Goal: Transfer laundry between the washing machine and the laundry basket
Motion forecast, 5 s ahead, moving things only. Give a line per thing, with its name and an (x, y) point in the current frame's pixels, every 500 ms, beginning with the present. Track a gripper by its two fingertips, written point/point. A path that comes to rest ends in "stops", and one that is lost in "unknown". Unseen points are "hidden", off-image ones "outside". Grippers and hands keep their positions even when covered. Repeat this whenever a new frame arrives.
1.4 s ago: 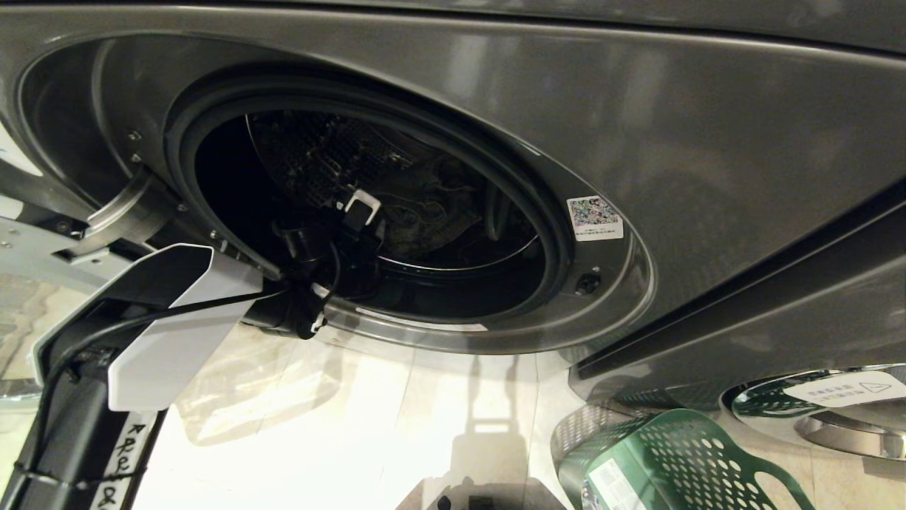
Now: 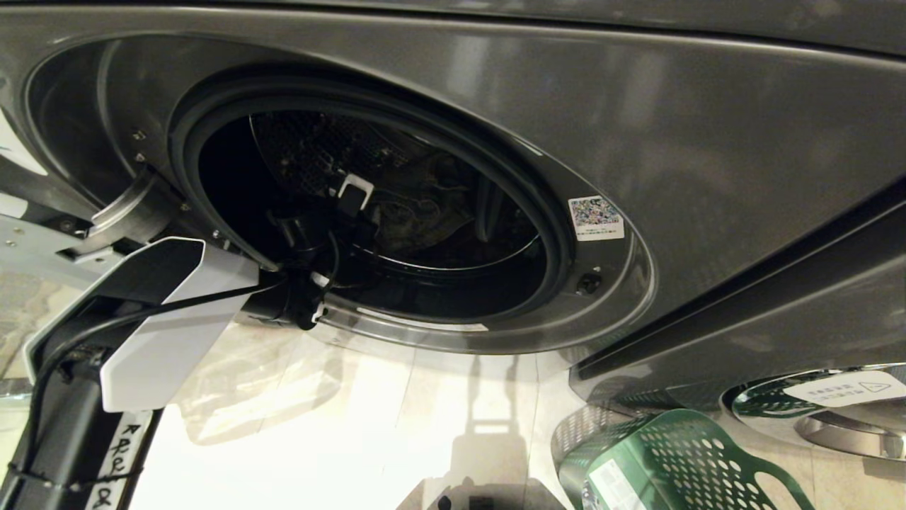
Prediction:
robot's left gripper: (330, 183)/(373, 206) (342, 183)/(383, 210) (340, 180)/(381, 208) (332, 176)/(373, 205) (336, 175)/(377, 204) (353, 183)/(371, 196) (361, 190)/(363, 191) (363, 197)/(365, 198) (404, 227)/(406, 228) (423, 210)/(425, 210) (434, 199)/(436, 199)

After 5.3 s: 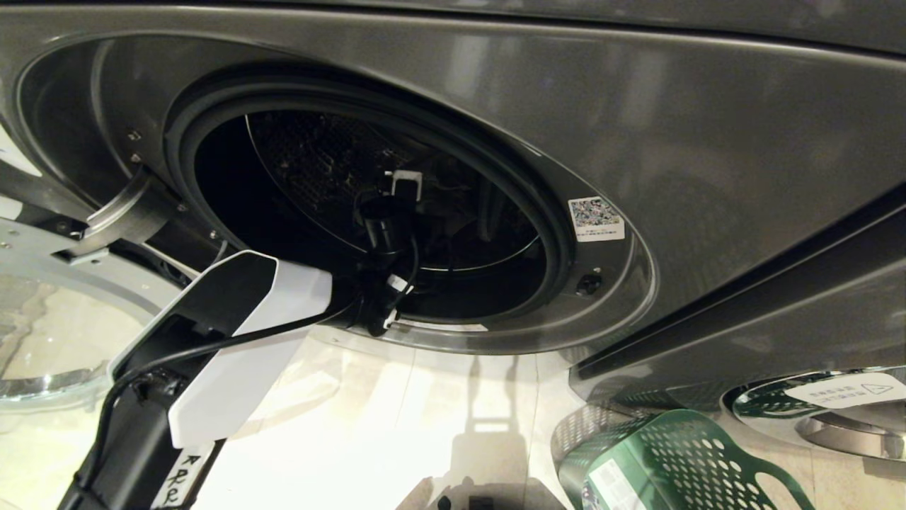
robot's left gripper: (419, 201)/(421, 201) (388, 212)/(390, 212) (371, 213)/(401, 219) (352, 206)/(395, 217) (335, 185)/(381, 200) (329, 183)/(376, 197) (326, 183)/(373, 198) (325, 185)/(372, 199) (316, 185)/(363, 199) stops

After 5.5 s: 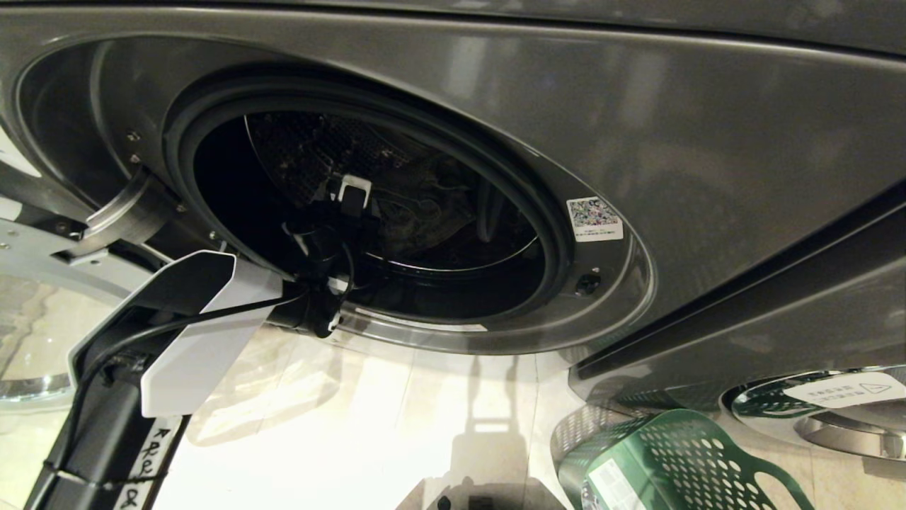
robot's left gripper: (314, 187)/(361, 201) (332, 195)/(345, 199) (338, 198)/(340, 198) (338, 199)/(340, 199) (340, 229)/(342, 230) (351, 230)/(353, 230) (366, 219)/(368, 219) (311, 251)/(313, 251) (203, 308)/(206, 308) (66, 456)/(70, 456) outside

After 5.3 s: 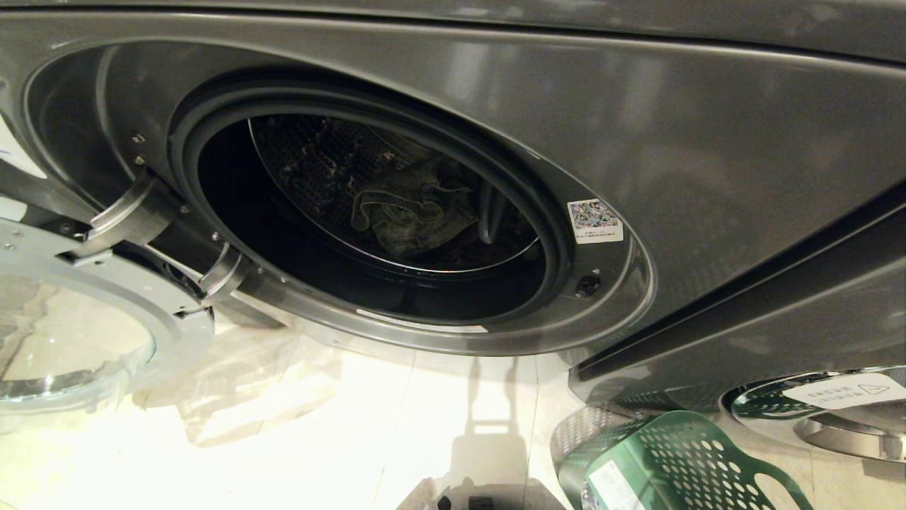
gray denim jeans: (415, 205) (415, 205) (415, 205) (408, 227) (402, 249) stops
robot's left gripper: outside outside outside outside outside outside outside (142, 416)/(183, 434) (235, 440)/(281, 486) (332, 403)/(376, 441) (401, 377)/(451, 400)

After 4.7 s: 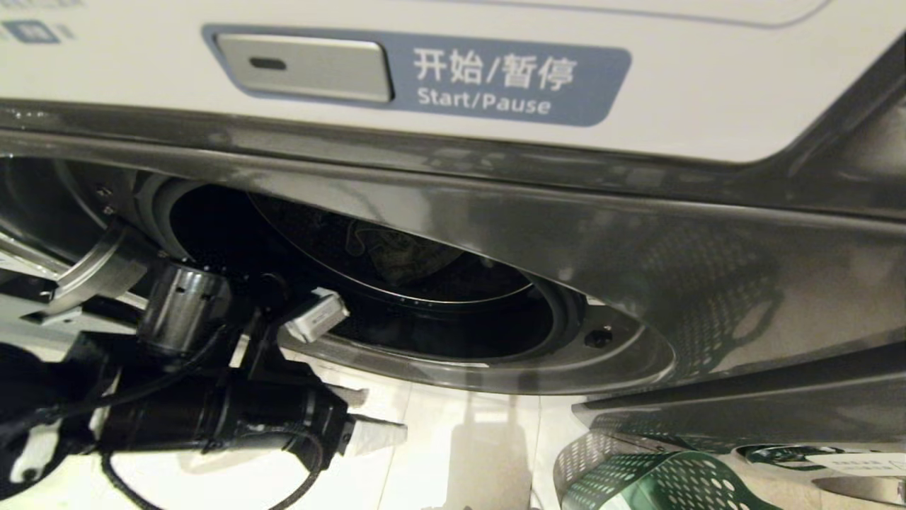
robot's left gripper: (362, 397)/(407, 431) (412, 341)/(463, 357) (398, 291)/(449, 302) (385, 246)/(434, 257) (374, 229)/(421, 242) (358, 209)/(405, 220) (355, 217)/(401, 225) (365, 224)/(399, 230) (380, 235)/(384, 236) (376, 238)/(380, 238) (392, 244)/(397, 244)

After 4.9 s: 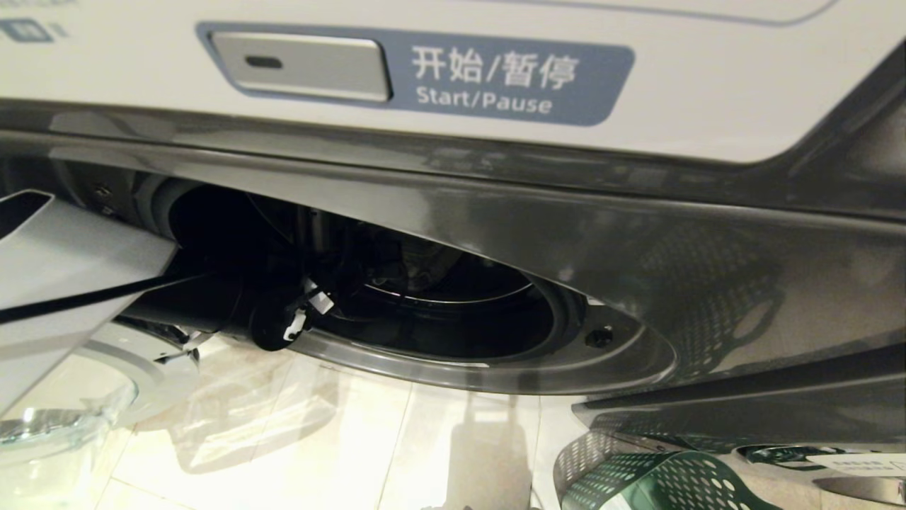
gray denim jeans: (406, 255) (415, 261) (407, 271) (359, 308) (328, 344) (302, 378) (277, 413) (274, 421) (268, 422) (256, 422) (248, 422)
robot's left gripper: (384, 243)/(388, 243) (389, 243)/(394, 244) (368, 286)/(373, 287) (295, 324)/(301, 326) (179, 409)/(186, 411) (105, 467)/(113, 468) outside outside outside outside outside

